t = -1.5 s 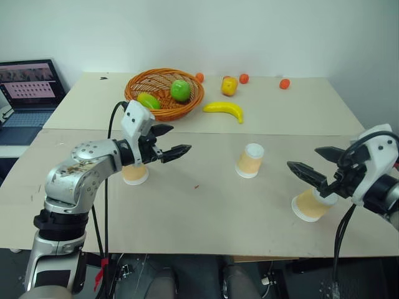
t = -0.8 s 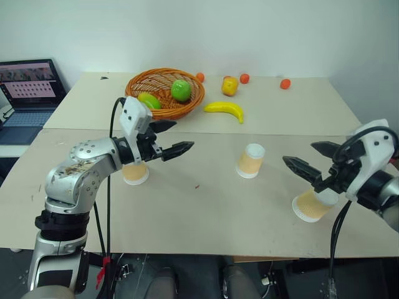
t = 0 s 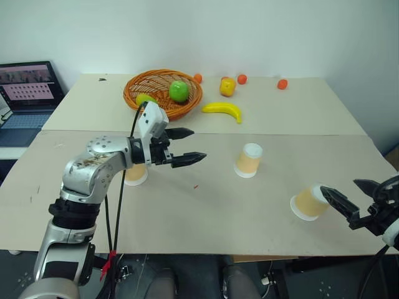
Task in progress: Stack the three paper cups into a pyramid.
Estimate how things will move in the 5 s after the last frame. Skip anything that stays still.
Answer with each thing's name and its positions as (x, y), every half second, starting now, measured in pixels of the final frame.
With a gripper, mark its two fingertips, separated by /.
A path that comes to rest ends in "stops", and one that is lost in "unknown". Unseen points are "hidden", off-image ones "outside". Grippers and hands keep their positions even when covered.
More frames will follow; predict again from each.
tan paper cup: (314, 203) (314, 203) (314, 203) (301, 193) (280, 177) (242, 176) (218, 179) (201, 176) (198, 184) stops
left gripper: (195, 132)/(207, 154) (192, 130)/(204, 153) (189, 129)/(201, 152) (180, 134)/(193, 157) (168, 144)/(180, 168) (161, 148)/(174, 172) (168, 151)/(179, 178) (172, 154)/(181, 183) (170, 154)/(178, 183) (171, 158)/(177, 187) (166, 160)/(170, 191)
right gripper: (353, 181)/(320, 186) (346, 187)/(314, 191) (338, 193)/(309, 196) (317, 180)/(293, 187) (291, 160)/(270, 173) (250, 156)/(231, 174) (221, 159)/(205, 176) (205, 158)/(189, 174) (201, 164)/(183, 182) (214, 136)/(195, 147) (294, 159)/(272, 170)

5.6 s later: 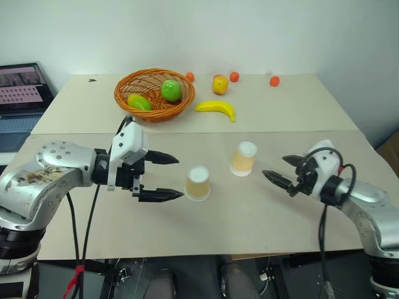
tan paper cup: (248, 160) (248, 160) (245, 159) (242, 162) (237, 172) (226, 186) stops
left gripper: (180, 162)/(185, 194) (179, 160)/(185, 191) (179, 159)/(186, 190) (180, 159)/(187, 191) (182, 160)/(188, 190) (185, 156)/(190, 187) (185, 155)/(190, 186) (172, 151)/(180, 180) (110, 139)/(131, 159) (87, 164)/(115, 175) (101, 163)/(127, 173)
right gripper: (282, 158)/(262, 171) (262, 151)/(245, 165) (249, 141)/(234, 156) (243, 144)/(230, 160) (238, 152)/(226, 170) (225, 167)/(214, 185) (226, 161)/(213, 183) (239, 142)/(227, 164) (248, 141)/(239, 164) (249, 148)/(243, 171) (251, 146)/(244, 169)

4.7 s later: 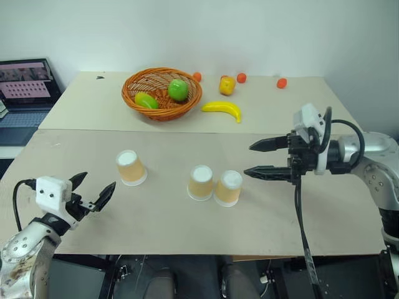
tan paper cup: (132, 168) (132, 168) (137, 160) (146, 145) (189, 133) (215, 150) (220, 157) (221, 162) (219, 164) stops
left gripper: (87, 172)/(116, 181) (110, 157)/(135, 167) (124, 143)/(148, 152) (133, 129)/(157, 138) (185, 113)/(202, 133) (217, 126)/(228, 152) (224, 135)/(233, 161) (229, 139)/(235, 166) (234, 139)/(236, 169) (213, 101)/(220, 129) (176, 97)/(191, 119)
right gripper: (249, 148)/(243, 171) (253, 144)/(245, 168) (256, 142)/(247, 166) (259, 141)/(249, 165) (266, 146)/(253, 171) (274, 149)/(259, 173) (275, 149)/(258, 173) (276, 148)/(259, 172) (278, 147)/(260, 170) (286, 149)/(268, 171) (296, 160)/(277, 179)

